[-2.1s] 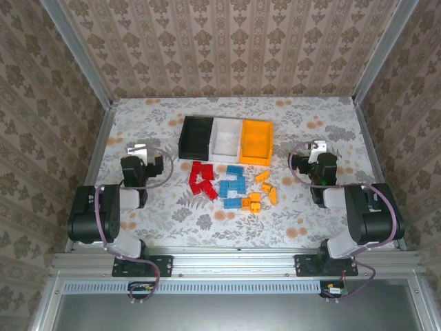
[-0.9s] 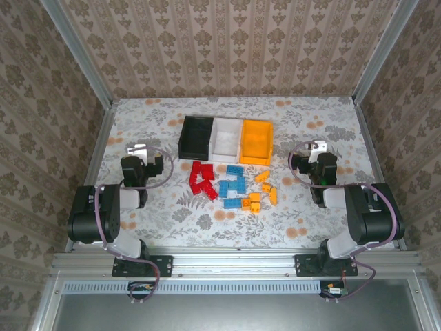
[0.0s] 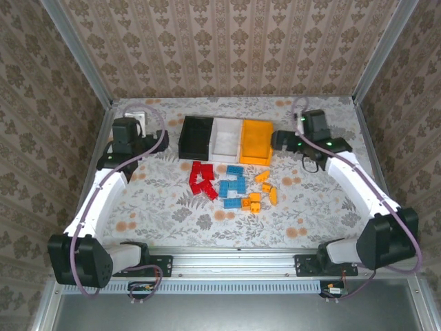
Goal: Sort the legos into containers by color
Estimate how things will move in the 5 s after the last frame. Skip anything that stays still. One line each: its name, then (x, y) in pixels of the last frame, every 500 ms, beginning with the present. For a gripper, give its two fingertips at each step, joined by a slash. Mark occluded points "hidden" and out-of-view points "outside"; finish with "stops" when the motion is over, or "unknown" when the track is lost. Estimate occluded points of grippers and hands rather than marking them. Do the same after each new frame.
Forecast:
long orange lego: (274, 196) (274, 196) (274, 196) hidden hidden hidden (265, 141) (265, 141) hidden hidden hidden
robot's left gripper: (136, 136)/(162, 134) (167, 159)/(189, 159) (168, 160)/(190, 160) (168, 161)/(190, 160) (170, 162)/(191, 160) (171, 163)/(192, 161) (176, 165)/(197, 164) (177, 166)/(198, 165) (177, 167)/(198, 166) (180, 169)/(201, 169) (182, 172)/(202, 172)
robot's right gripper: (276, 139)/(300, 142) (265, 188)/(283, 187) (270, 196)/(282, 195) (274, 195)/(280, 194) (254, 140)/(260, 140) (253, 136)/(267, 137) (262, 185)/(277, 184) (259, 190)/(273, 189) (265, 187)/(273, 186) (254, 151)/(262, 151) (252, 141)/(266, 140)

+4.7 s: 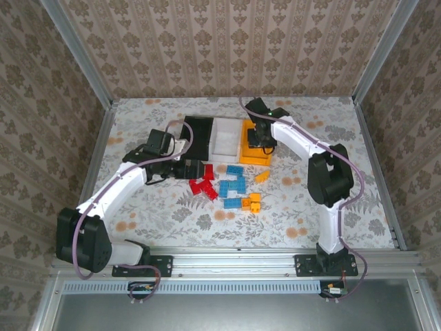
long orange lego: (262, 177) (262, 177) (261, 177) (261, 177) (264, 177) hidden hidden hidden (262, 151) stops
robot's left gripper: (181, 172)/(202, 172) (182, 172)/(203, 173) (186, 174)/(206, 175) (186, 174)/(206, 175) (186, 175)/(206, 175) (198, 176)/(217, 176) (196, 173)/(216, 173) (190, 171)/(210, 172) (181, 175)/(200, 173) (183, 181)/(197, 181) (188, 178)/(195, 178)
robot's right gripper: (254, 145)/(262, 144) (256, 150)/(272, 150) (256, 179)/(275, 179) (251, 176)/(270, 176) (261, 178)/(275, 178) (269, 182)/(277, 183) (272, 176)/(278, 177) (259, 146)/(265, 147) (255, 140)/(267, 140) (263, 163)/(276, 164) (267, 173)/(279, 175)

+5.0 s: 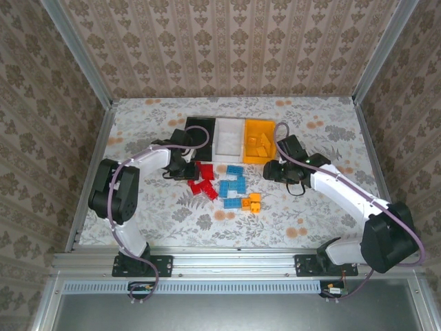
narrow red lego: (192, 179) (189, 179) (192, 144) (197, 144) (202, 143) stops
robot's left gripper: (188, 178)/(195, 178) (189, 177)/(191, 177) (191, 142)/(193, 142) (198, 137)/(200, 137) (195, 138)/(202, 137) (185, 145)/(198, 145) (192, 183)/(208, 185) (192, 196)/(213, 186) (196, 195)/(213, 182) (202, 198)/(215, 188) (207, 193)/(213, 189)
robot's right gripper: (267, 173)/(279, 175) (268, 173)/(279, 175) (268, 175)/(280, 177) (264, 184)/(276, 186) (258, 191)/(272, 192) (255, 194)/(269, 194) (253, 195)/(267, 195) (253, 195)/(267, 195) (253, 198)/(267, 198) stops

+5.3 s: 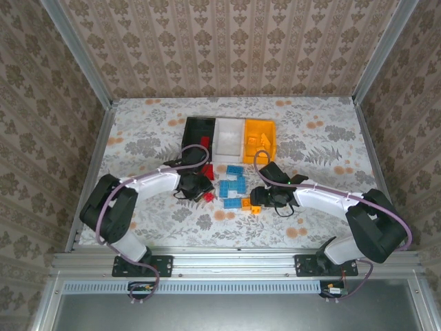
studded orange lego: (256, 208) (256, 208) (256, 208) (256, 208) (256, 208) (256, 208) hidden hidden hidden (256, 141) (256, 141)
long red lego: (206, 194) (193, 162) (194, 141) (194, 146) (194, 146) hidden hidden (194, 146) stops
robot's left gripper: (204, 196)/(209, 191) (188, 157)/(195, 153) (191, 140)/(198, 139) (188, 137)/(203, 137) (180, 141)/(198, 140) (176, 155)/(196, 153) (176, 159)/(198, 157) (181, 170)/(203, 169) (194, 186)/(214, 187) (210, 191)/(226, 194) (214, 191)/(228, 195)
robot's right gripper: (254, 200)/(268, 200) (252, 195)/(265, 195) (253, 194)/(266, 195) (253, 198)/(269, 198) (251, 204)/(267, 203) (253, 208)/(264, 207) (260, 200)/(267, 199) (260, 143)/(268, 144) (254, 140)/(268, 141) (262, 175)/(277, 176) (265, 183)/(280, 186)

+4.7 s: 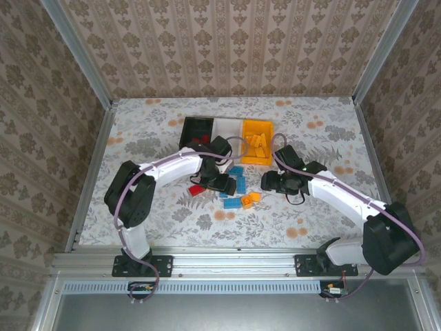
square orange lego: (247, 202) (247, 202) (247, 202) (247, 202) (247, 202) (247, 202) (247, 202) hidden hidden hidden (249, 151)
blue lego: (223, 189) (223, 189) (220, 189) (221, 159) (223, 138) (227, 149) stops
robot's left gripper: (215, 190)/(230, 194) (216, 191)/(228, 194) (217, 191)/(223, 193) (213, 175)/(219, 176) (221, 138)/(227, 139) (219, 141)/(231, 144) (203, 141)/(217, 143) (186, 159)/(201, 158) (181, 165)/(201, 162) (180, 180)/(201, 177) (178, 185)/(200, 185)
robot's right gripper: (266, 184)/(281, 187) (265, 183)/(280, 186) (266, 185)/(280, 188) (265, 185)/(280, 188) (259, 190)/(274, 192) (244, 198)/(260, 197) (239, 201)/(253, 198) (244, 199)/(251, 198) (254, 159)/(263, 159) (250, 132)/(262, 133) (253, 158)/(269, 158)

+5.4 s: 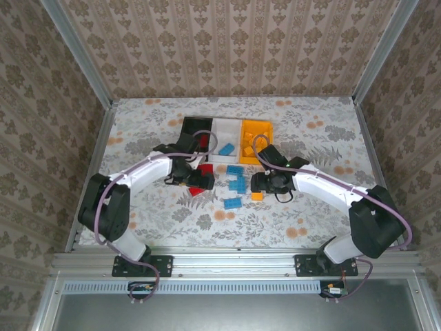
square red lego: (194, 190) (196, 194) (198, 197) (198, 197) (196, 198) (192, 201) (184, 146) (188, 140) (193, 135) (196, 132) (196, 132)
robot's left gripper: (188, 183)/(209, 187) (193, 184)/(210, 188) (197, 192)/(210, 195) (194, 194)/(207, 198) (196, 195)/(203, 197) (190, 198)/(197, 199) (183, 143)/(191, 143) (185, 132)/(196, 131) (187, 149)/(201, 150) (190, 184)/(204, 188) (198, 183)/(210, 188)

